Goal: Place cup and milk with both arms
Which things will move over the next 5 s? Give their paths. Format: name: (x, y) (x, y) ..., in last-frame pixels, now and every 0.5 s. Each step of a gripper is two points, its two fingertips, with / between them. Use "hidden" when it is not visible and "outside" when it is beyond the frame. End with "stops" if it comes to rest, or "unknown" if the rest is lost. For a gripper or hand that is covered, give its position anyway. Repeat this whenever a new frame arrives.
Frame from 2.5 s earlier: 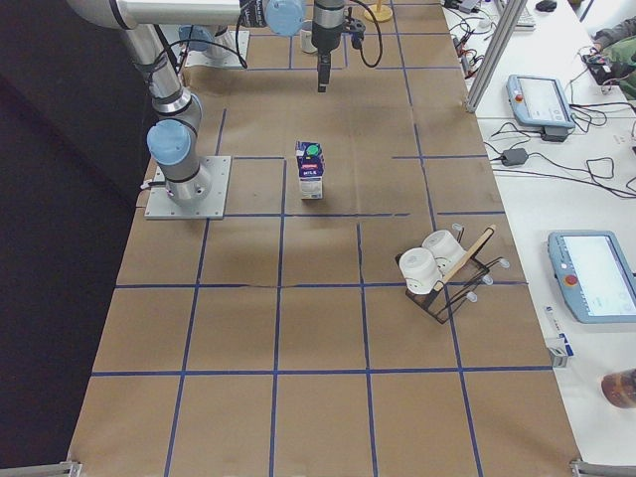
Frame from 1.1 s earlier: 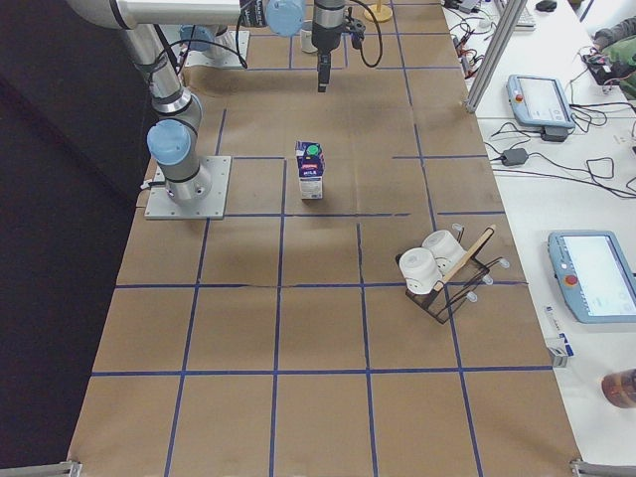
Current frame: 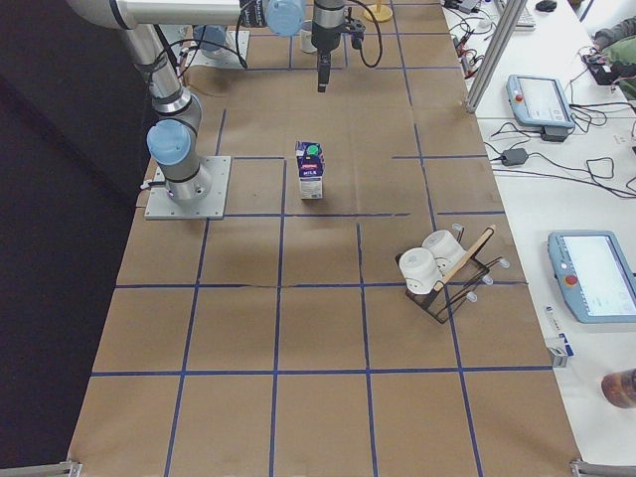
white mug: (310, 41) (310, 41) (310, 41) (310, 41) (310, 41) (310, 41) (318, 42) (329, 43) (340, 44) (364, 62) (385, 81)
robot's left gripper: outside/(325, 10) outside/(324, 6) (317, 5)/(314, 15) (310, 10)/(307, 20) (307, 15)/(305, 24) (309, 19)/(308, 28) (310, 25)/(310, 26) (316, 26)/(316, 27) (335, 27)/(335, 28) (361, 46)/(361, 47) (386, 73)/(386, 74)

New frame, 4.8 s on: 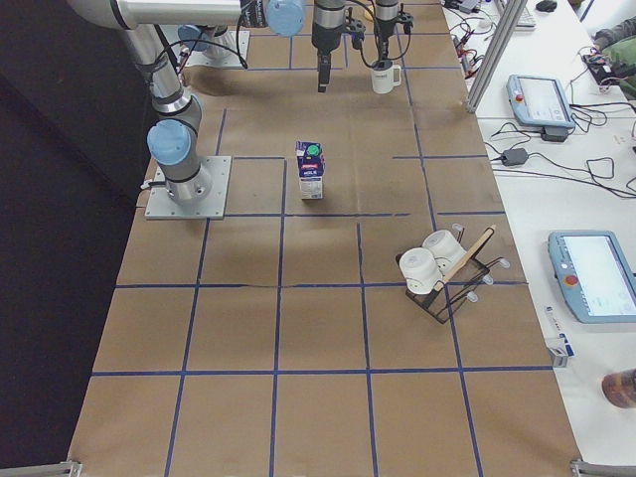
white mug: (385, 79) (387, 86) (388, 92) stops
robot's left gripper: (381, 66)/(381, 66) (388, 79)/(388, 79) (385, 81)/(385, 82) (384, 77)/(384, 84) (381, 64)/(382, 78) (370, 48)/(371, 62) (361, 32)/(361, 45) (341, 8)/(342, 20) outside/(319, 4) outside/(318, 1) outside
robot's right gripper: (321, 73)/(321, 92) (321, 73)/(321, 92) (321, 73)/(321, 92) (321, 73)/(321, 92) (321, 73)/(321, 92) (321, 75)/(322, 94) (314, 100)/(316, 121) (313, 112)/(314, 134) (313, 129)/(315, 149) (314, 141)/(317, 162) (314, 144)/(315, 164)

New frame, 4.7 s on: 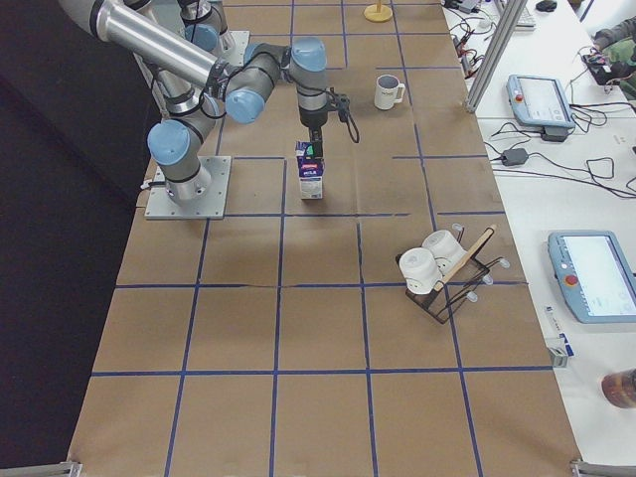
blue and white milk carton: (310, 170) (310, 170) (311, 169) (315, 163) (328, 147) (351, 130) (374, 112) (396, 97) stops
robot's right gripper: (314, 143)/(316, 163) (313, 145)/(314, 164) (311, 148)/(312, 163) (315, 145)/(315, 157) (331, 127)/(332, 138) (369, 102)/(371, 113) (395, 80)/(397, 89) (401, 79)/(403, 88) (398, 73)/(401, 89) (382, 59)/(386, 76) (335, 62)/(335, 82)

